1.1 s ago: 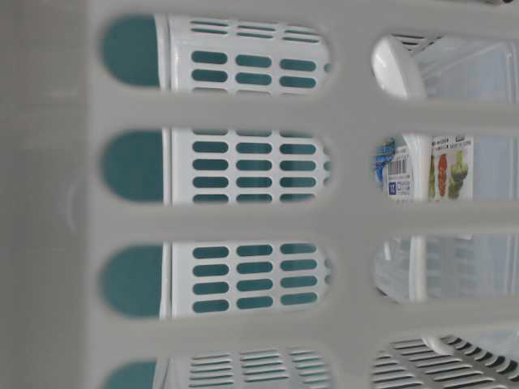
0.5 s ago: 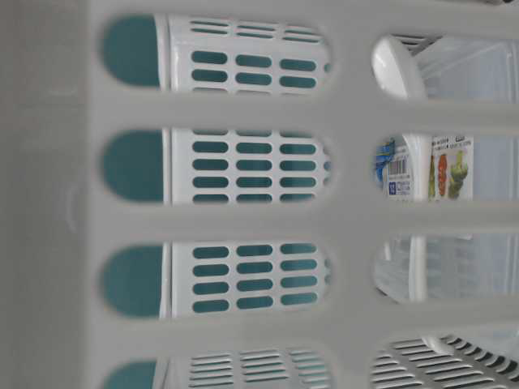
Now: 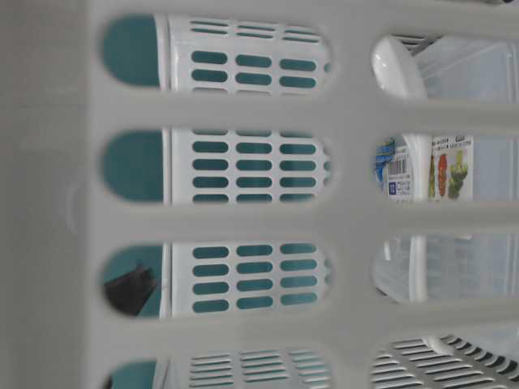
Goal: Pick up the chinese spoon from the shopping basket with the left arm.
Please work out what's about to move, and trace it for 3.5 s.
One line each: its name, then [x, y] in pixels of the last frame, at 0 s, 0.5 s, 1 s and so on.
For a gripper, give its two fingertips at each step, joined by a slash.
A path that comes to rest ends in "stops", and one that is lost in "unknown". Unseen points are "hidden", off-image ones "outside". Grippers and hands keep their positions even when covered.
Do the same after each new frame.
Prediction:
white chinese spoon: [414, 170] [414, 170] [414, 170] [423, 166] [217, 157] [123, 168] [91, 177] [91, 177]
black robot gripper: [151, 270]/[157, 283] [286, 251]/[297, 267] [416, 201]/[412, 233] [444, 193]/[438, 216] [235, 190]/[232, 211] outside outside outside

